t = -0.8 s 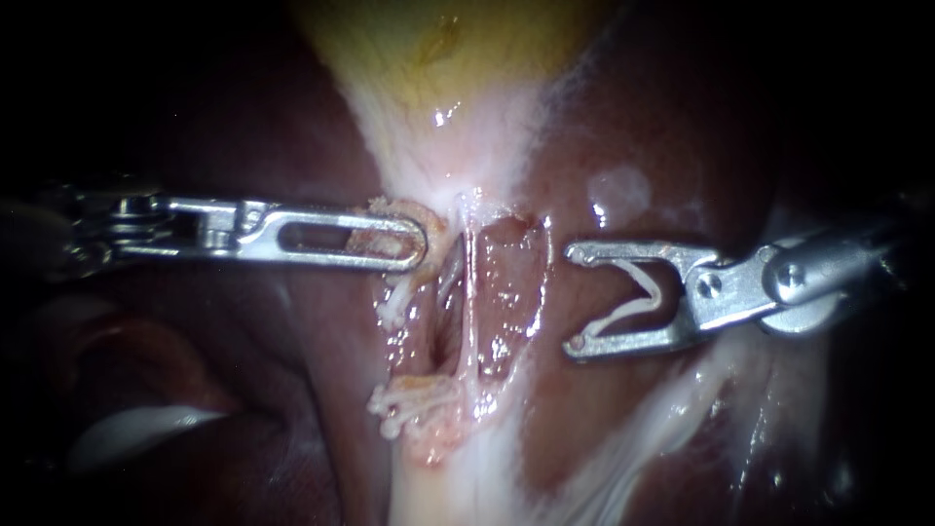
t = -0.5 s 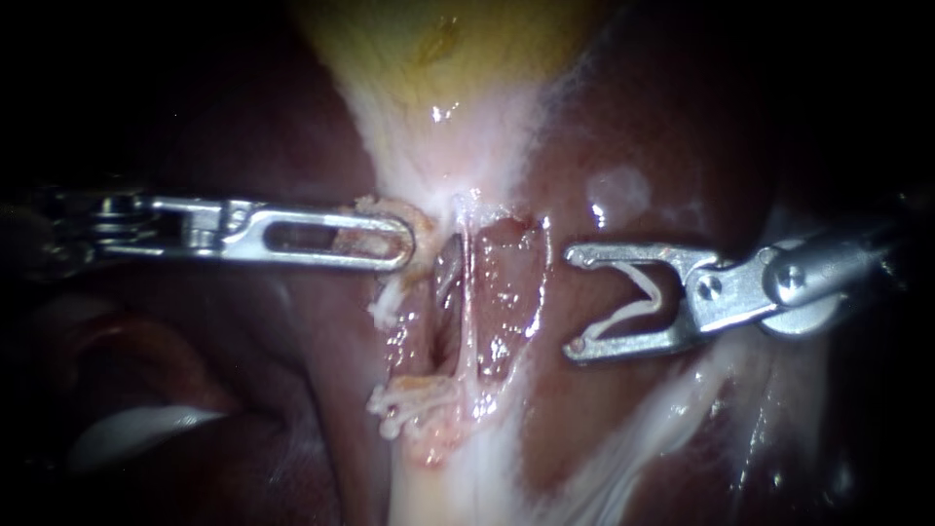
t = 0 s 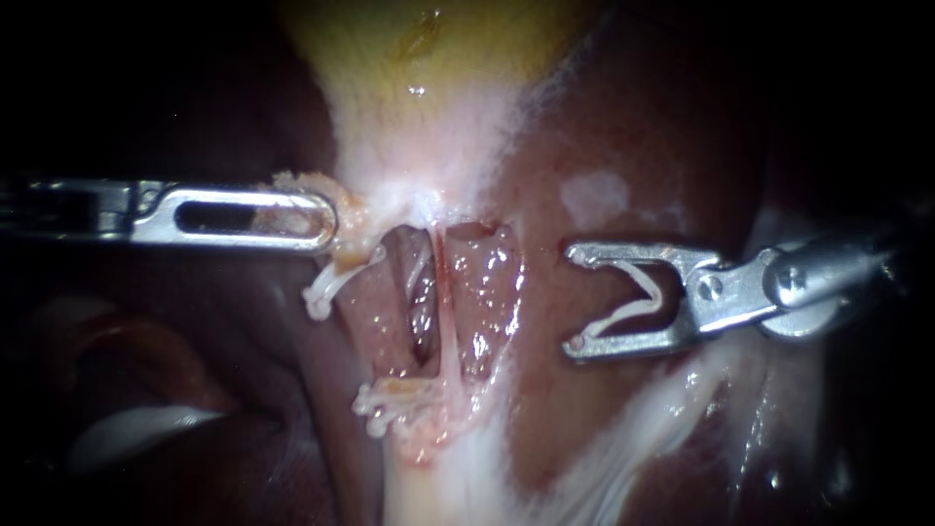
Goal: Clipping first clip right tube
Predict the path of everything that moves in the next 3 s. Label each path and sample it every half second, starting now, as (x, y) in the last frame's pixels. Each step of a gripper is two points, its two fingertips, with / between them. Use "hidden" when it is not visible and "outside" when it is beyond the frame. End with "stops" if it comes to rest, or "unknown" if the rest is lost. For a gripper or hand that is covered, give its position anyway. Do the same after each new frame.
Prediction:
white surgical clip: (619, 298) (573, 314) (524, 324) (475, 334) (453, 353) (447, 373) (441, 370)
right gripper: (568, 253)/(565, 348) (527, 276)/(519, 362) (478, 290)/(469, 372) (429, 304)/(420, 382) (403, 329)/(400, 401) (394, 356)/(397, 416) (387, 365)/(387, 397)

